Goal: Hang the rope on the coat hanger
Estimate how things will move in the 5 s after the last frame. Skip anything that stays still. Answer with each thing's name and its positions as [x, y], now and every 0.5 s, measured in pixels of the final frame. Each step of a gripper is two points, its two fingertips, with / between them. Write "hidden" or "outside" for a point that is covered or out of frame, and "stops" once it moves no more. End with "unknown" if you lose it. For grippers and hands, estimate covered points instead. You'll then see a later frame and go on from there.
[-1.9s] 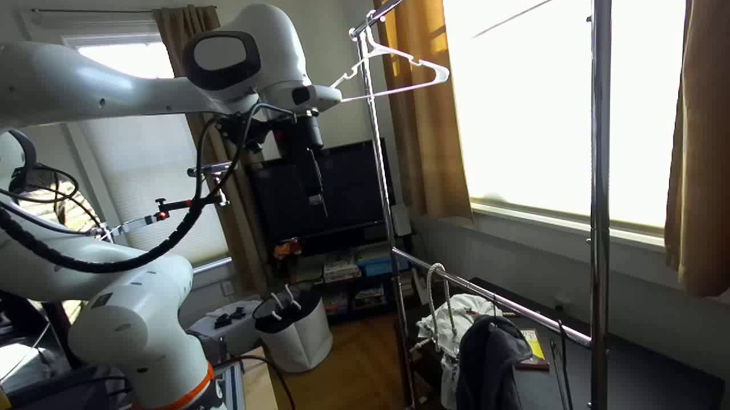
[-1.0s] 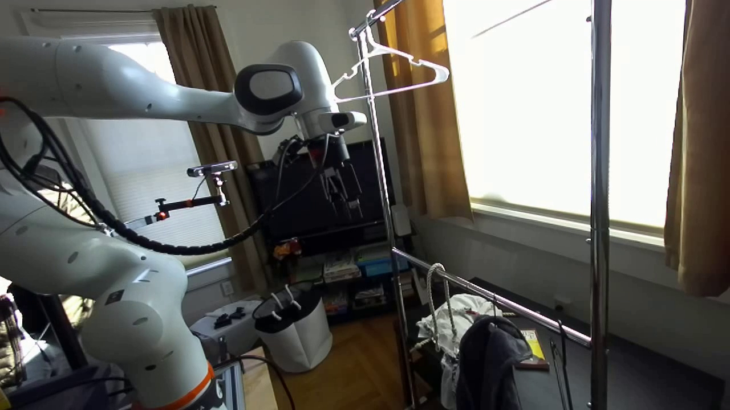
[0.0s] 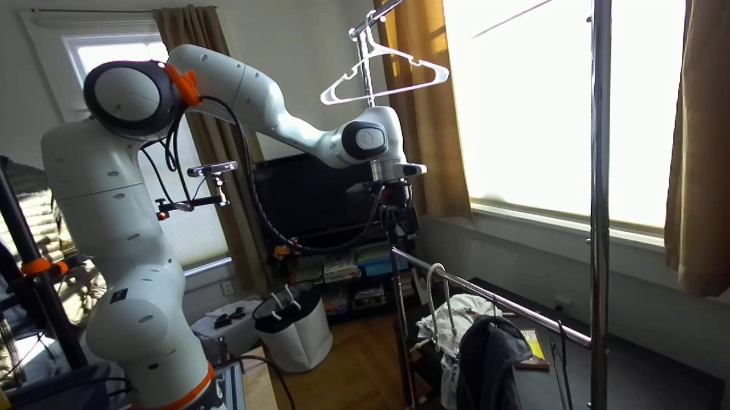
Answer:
white rope: [440, 301] [440, 301] [440, 301] [440, 301] [440, 301] [440, 301] [439, 301] [421, 277] [403, 253] [391, 222] [380, 190]
gripper: [412, 249]/[395, 245] [418, 244]/[398, 239] [426, 252]/[405, 247] [445, 260]/[425, 255] [450, 269]/[437, 265] [441, 269]/[432, 265] [435, 269]/[433, 268] [427, 254]/[424, 253] [391, 221]/[388, 221] [361, 185]/[358, 186] [361, 169]/[358, 170]

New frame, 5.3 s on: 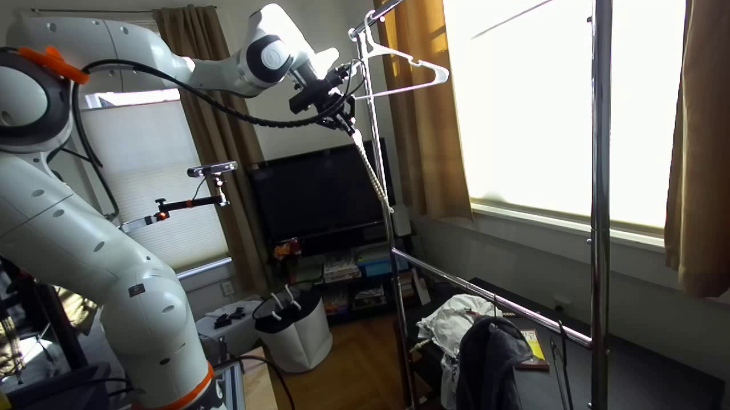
white rope: [372, 170] [367, 133] [363, 97] [358, 62] [355, 46] [353, 47] [351, 48] [349, 59] [349, 73] [357, 86] [389, 69]
gripper: [356, 132]/[353, 134] [345, 86]/[342, 89] [345, 61]/[342, 63] [336, 22]/[333, 25] [329, 2]/[327, 5] [327, 7]/[324, 10] [336, 15]/[333, 17] [334, 20]/[331, 21] [332, 34]/[329, 35] [345, 51]/[342, 52] [374, 31]/[371, 33]

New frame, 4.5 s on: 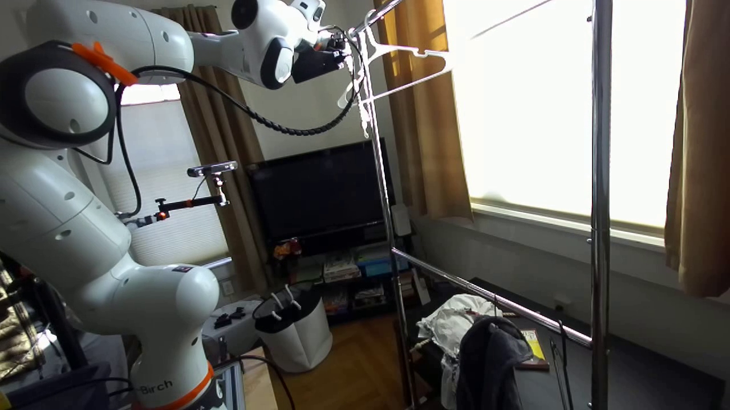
white rope: [358, 87] [391, 67] [392, 57] [389, 48] [383, 55] [379, 54] [372, 54] [361, 59] [348, 61] [345, 75] [352, 91]
white plastic coat hanger: [390, 64] [380, 67] [377, 66] [375, 65] [378, 65] [377, 67] [379, 67] [383, 67] [386, 66] [389, 65] [393, 62]
gripper: [346, 50]/[343, 51] [374, 31]/[372, 33] [372, 14]/[369, 15] [379, 12]/[376, 12] [373, 28]/[370, 27] [370, 11]/[366, 11] [365, 11]/[362, 10] [359, 24]/[355, 22] [350, 22]/[347, 21] [343, 43]/[340, 42] [358, 60]/[354, 58]

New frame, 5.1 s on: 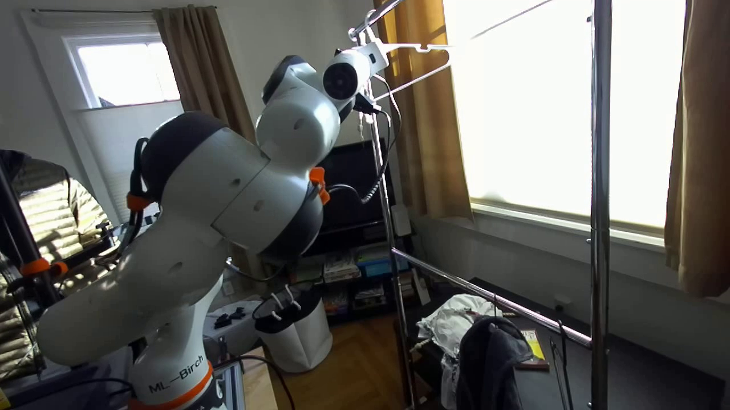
white rope: [356, 93] [380, 100] [384, 102] [382, 79] [397, 59] [406, 53] [399, 62] [406, 58] [411, 45] [389, 36] [377, 35]
gripper: [364, 59]/[361, 58] [381, 71]/[378, 70] [372, 74]/[369, 74] [366, 50]/[363, 51] [372, 27]/[370, 29] [379, 14]/[377, 17] [368, 23]/[367, 26] [378, 20]/[377, 24] [379, 10]/[379, 14] outside/[341, 3] outside

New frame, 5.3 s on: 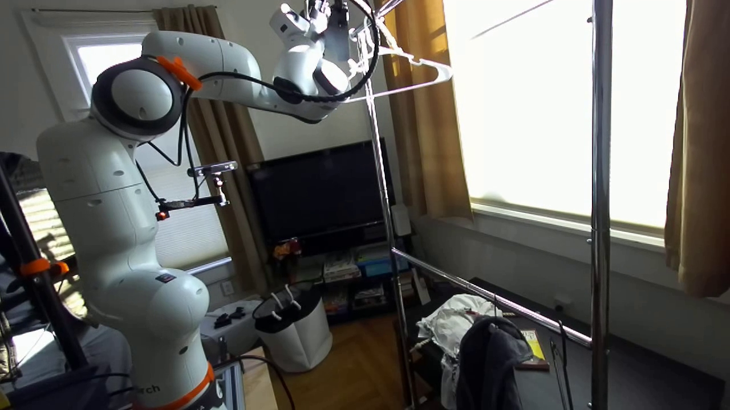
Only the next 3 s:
white rope: [371, 34] [377, 52] [384, 71] [390, 90] [395, 113] [393, 109] [384, 105]
gripper: outside outside [350, 21]/[350, 25] [366, 57]/[365, 61] [374, 84]/[372, 87] [372, 70]/[370, 77] [374, 26]/[365, 52]

